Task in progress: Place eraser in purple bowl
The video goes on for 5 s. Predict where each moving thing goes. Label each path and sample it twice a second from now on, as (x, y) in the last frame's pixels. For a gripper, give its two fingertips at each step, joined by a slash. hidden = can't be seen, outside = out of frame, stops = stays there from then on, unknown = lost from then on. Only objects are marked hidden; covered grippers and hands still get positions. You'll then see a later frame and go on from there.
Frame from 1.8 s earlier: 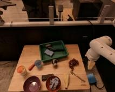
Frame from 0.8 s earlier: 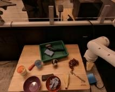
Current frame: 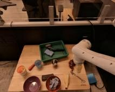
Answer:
robot's right gripper: (78, 71)/(73, 59) (73, 73)/(68, 60) (70, 74)/(65, 62) (67, 75)/(63, 63) (65, 76)/(61, 63) (64, 77)/(59, 64) (61, 79)/(55, 66) (58, 80)/(53, 67) (57, 81)/(51, 68) (56, 81)/(50, 68) (55, 81)/(49, 69)

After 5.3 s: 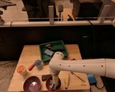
red bowl: (53, 84) (53, 84) (53, 84) (53, 84) (53, 84) (53, 84) (53, 84) (52, 84) (51, 84) stops
crumpled gray cloth: (54, 84) (54, 84) (54, 84) (54, 84) (54, 84) (54, 84) (53, 84) (53, 85) (52, 85) (52, 84) (52, 84)
robot's right gripper: (55, 82)/(49, 69) (54, 83)/(48, 70) (53, 83)/(48, 71) (51, 82)/(47, 69) (48, 81)/(45, 68) (46, 81)/(44, 68) (46, 79)/(45, 68) (45, 79)/(45, 67) (46, 79)/(45, 68) (44, 78)/(44, 66) (43, 78)/(43, 67)

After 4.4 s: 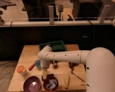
robot's right gripper: (44, 78)/(44, 67) (43, 78)/(43, 67) (44, 79)/(44, 68) (46, 81)/(46, 70) (46, 82)/(46, 70) (45, 82)/(44, 70) (45, 82)/(44, 70) (46, 81)/(45, 70) (46, 81)/(45, 70) (46, 80)/(45, 72) (46, 77)/(46, 75)

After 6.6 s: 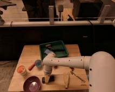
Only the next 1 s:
black eraser: (48, 79) (48, 76) (47, 74)
robot's right gripper: (45, 80)/(45, 76) (45, 75)/(45, 74) (44, 73)/(44, 72)

